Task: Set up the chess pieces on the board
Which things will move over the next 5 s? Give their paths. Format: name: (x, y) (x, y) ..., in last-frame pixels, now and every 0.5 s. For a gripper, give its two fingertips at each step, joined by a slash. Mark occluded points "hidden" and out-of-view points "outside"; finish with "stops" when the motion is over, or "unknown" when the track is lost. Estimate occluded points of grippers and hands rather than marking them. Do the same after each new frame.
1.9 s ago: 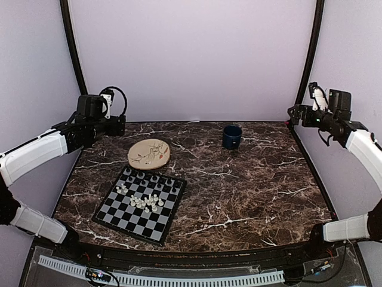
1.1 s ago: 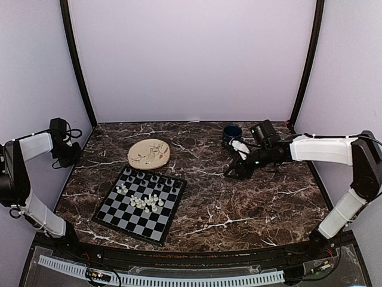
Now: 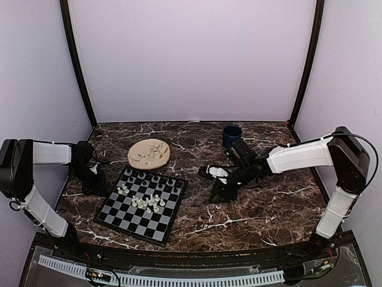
chessboard: (142, 204) (156, 207) (175, 209) (175, 209) (178, 208) (190, 206) (195, 204) (196, 204) (197, 202) (202, 200) (202, 200)
white chess rook: (120, 191) (131, 196) (149, 200) (149, 200) (152, 199) (165, 196) (171, 193) (174, 192) (172, 193) (174, 195) (175, 195)
white chess knight: (127, 190) (138, 195) (156, 198) (156, 198) (159, 197) (172, 194) (178, 192) stops
white chess pawn: (124, 187) (135, 192) (152, 195) (152, 195) (155, 194) (168, 191) (174, 189) stops
white chess bishop: (134, 203) (149, 207) (170, 209) (170, 209) (173, 208) (185, 205) (191, 203) (193, 203) (193, 201) (197, 200) (198, 200)
robot's left gripper: (107, 195)/(108, 194) (118, 202)/(119, 202) (136, 202)/(136, 201) (121, 214)/(130, 211) (127, 220)/(135, 217) (145, 213)/(151, 210) (149, 208)/(156, 206) (139, 219)/(143, 218) (152, 219)/(153, 218) (160, 210)/(161, 210) (150, 178)/(156, 178)
robot's right gripper: (210, 201)/(212, 193) (218, 187)/(221, 180) (228, 187)/(231, 179) (228, 227)/(226, 204) (218, 241)/(216, 217) (220, 232)/(221, 208) (235, 228)/(236, 204) (242, 218)/(245, 206) (237, 201)/(239, 195) (238, 192)/(241, 186) (253, 162)/(261, 150)

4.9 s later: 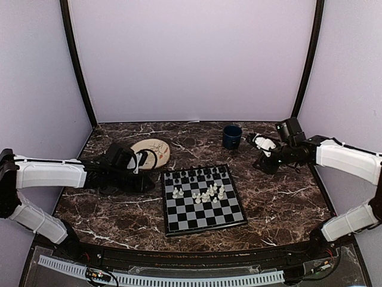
robot's left gripper: (152, 186)/(155, 186) (130, 147)/(152, 150) (114, 140)/(138, 143) (147, 158)/(167, 167) (143, 154)/(163, 163) (169, 181)/(174, 184) (174, 190)/(178, 193) (177, 190)/(182, 193) (173, 189)/(179, 193) (170, 190)/(177, 194) (172, 193)/(175, 195)
robot's right gripper: (253, 166)/(259, 157) (259, 158)/(274, 141) (254, 146)/(269, 129) (260, 167)/(273, 156) (264, 161)/(276, 151) (264, 162)/(273, 153) (264, 163)/(273, 154) stops

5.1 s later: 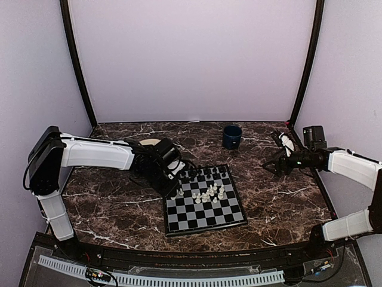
white chess rook: (173, 196) (177, 205) (173, 222) stops
robot's left gripper: (173, 194)/(175, 195) (177, 202)/(178, 204) (174, 218)/(175, 220) (174, 223)/(175, 226) (175, 221)/(176, 223) (174, 222)/(175, 225) (174, 223)/(175, 225) (171, 219)/(175, 227) (167, 158)/(178, 168) (141, 136)/(154, 141) (124, 125)/(136, 125)
robot's right gripper: (263, 166)/(272, 157) (263, 166)/(272, 157) (263, 166)/(271, 157) (263, 166)/(271, 157) (263, 166)/(271, 157) (263, 167)/(271, 158) (263, 167)/(271, 158) (263, 167)/(271, 158) (245, 154)/(250, 143) (209, 163)/(211, 155) (180, 188)/(182, 179)

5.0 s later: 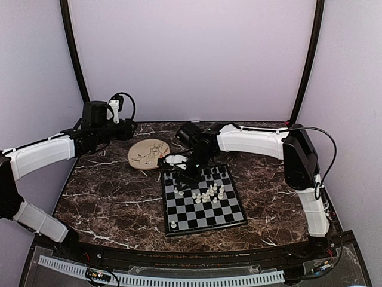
white chess knight: (181, 192) (181, 192) (180, 197) (180, 203) (178, 211) (176, 218) (179, 218) (181, 218) (183, 218) (183, 221) (184, 223)
robot's right gripper: (179, 189)/(181, 180) (180, 195)/(182, 185) (181, 193)/(182, 189) (181, 204)/(181, 200) (181, 220)/(181, 217) (182, 222)/(181, 214) (178, 220)/(178, 214) (177, 216)/(177, 215) (184, 216)/(184, 215) (184, 220)/(184, 219) (185, 222)/(184, 221)

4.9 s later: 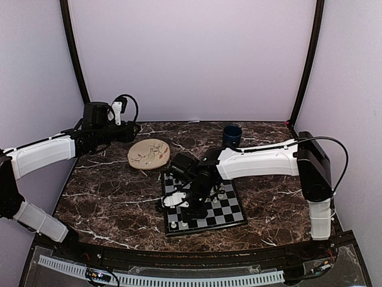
white chess pawn: hidden hidden hidden hidden (176, 190) (176, 190) (176, 190) (176, 190) (176, 190) (173, 201) (172, 216)
robot's left gripper: (129, 127)/(140, 128) (129, 127)/(140, 128) (129, 127)/(140, 128) (129, 127)/(140, 128) (129, 127)/(140, 128) (135, 128)/(144, 130) (135, 147)/(143, 150) (133, 144)/(142, 146) stops
robot's right gripper: (185, 222)/(184, 221) (184, 225)/(183, 223) (183, 224)/(183, 222) (183, 223)/(183, 222) (186, 226)/(185, 220) (199, 181)/(200, 175) (183, 188)/(185, 183) (175, 192)/(176, 186) (173, 192)/(174, 191) (171, 201)/(171, 200) (167, 219)/(167, 218)

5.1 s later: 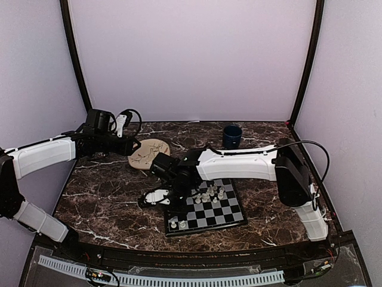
white chess bishop: (198, 200) (198, 200) (198, 200) (198, 200) (198, 200) (198, 200) (198, 201) (196, 206) (192, 213) (191, 220) (193, 222)
robot's left gripper: (131, 143)/(140, 145) (131, 142)/(140, 144) (131, 142)/(140, 144) (140, 147)/(147, 149) (157, 160)/(163, 164) (155, 159)/(161, 162) stops
robot's right gripper: (168, 219)/(167, 217) (170, 219)/(170, 217) (169, 218)/(168, 212) (196, 179)/(197, 174) (210, 184)/(210, 178) (197, 201)/(197, 195) (197, 201)/(197, 197) (196, 203)/(196, 202) (189, 216)/(189, 215) (189, 220)/(189, 218) (191, 221)/(191, 220)

